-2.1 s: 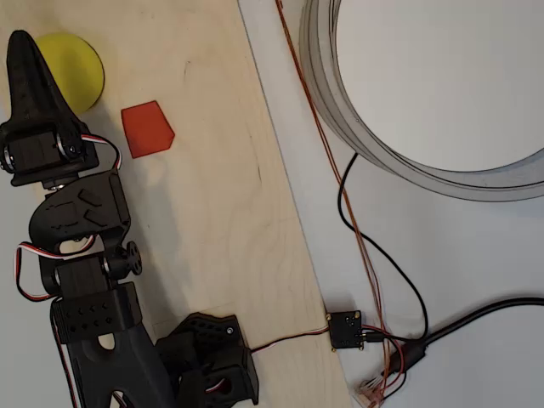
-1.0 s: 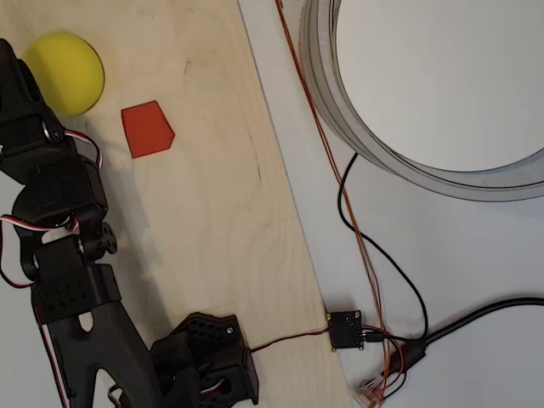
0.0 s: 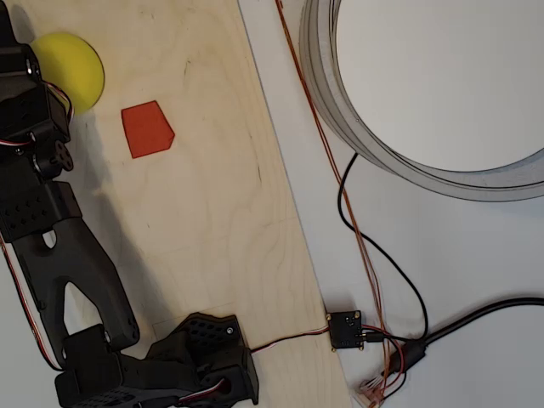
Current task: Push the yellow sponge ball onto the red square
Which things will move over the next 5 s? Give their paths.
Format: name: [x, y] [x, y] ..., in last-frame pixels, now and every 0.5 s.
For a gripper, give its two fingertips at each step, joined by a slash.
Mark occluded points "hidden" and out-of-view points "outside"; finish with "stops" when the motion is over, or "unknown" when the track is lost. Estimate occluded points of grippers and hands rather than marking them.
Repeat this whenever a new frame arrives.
yellow sponge ball: [63, 74] [63, 74] [68, 83] [73, 93] [80, 107] [86, 123] [93, 138] stops
gripper: outside [20, 35]/[20, 9] [41, 47]/[43, 22] [54, 70]/[56, 46] [64, 87]/[67, 64] [74, 107]/[79, 85] [80, 126]/[85, 106] [78, 124]/[83, 104] [67, 111]/[67, 90] [62, 144]/[65, 123] [32, 171]/[37, 149]

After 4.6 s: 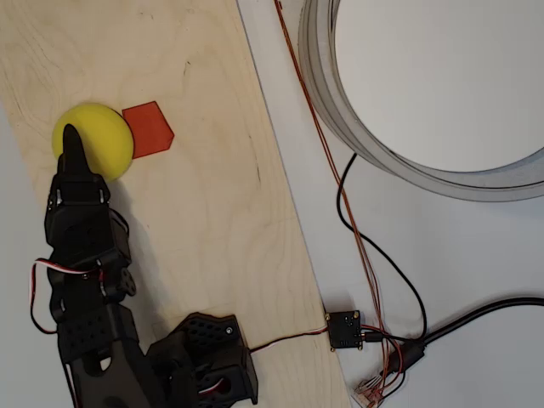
yellow sponge ball: [93, 143] [94, 142] [96, 141] [99, 139] [111, 131] [128, 123] [139, 121] stops
gripper: [59, 152]/[63, 130] [33, 173]/[39, 151] [54, 167]/[60, 146] [69, 158]/[76, 138] [85, 145]/[94, 126] [99, 138]/[109, 119] [107, 135]/[117, 117] [107, 135]/[117, 117] [102, 137]/[112, 118] [84, 138]/[94, 118] [74, 93]/[67, 76]

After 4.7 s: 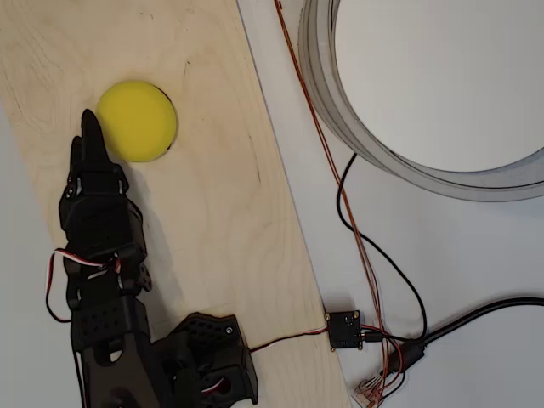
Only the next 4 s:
gripper: [77, 131]/[86, 112] [63, 84]/[49, 70] [67, 75]/[44, 66] [85, 67]/[83, 66] [76, 64]/[74, 64] [66, 64]/[42, 64] [76, 64]/[76, 64] [76, 60]/[76, 60] [77, 58]/[77, 58]

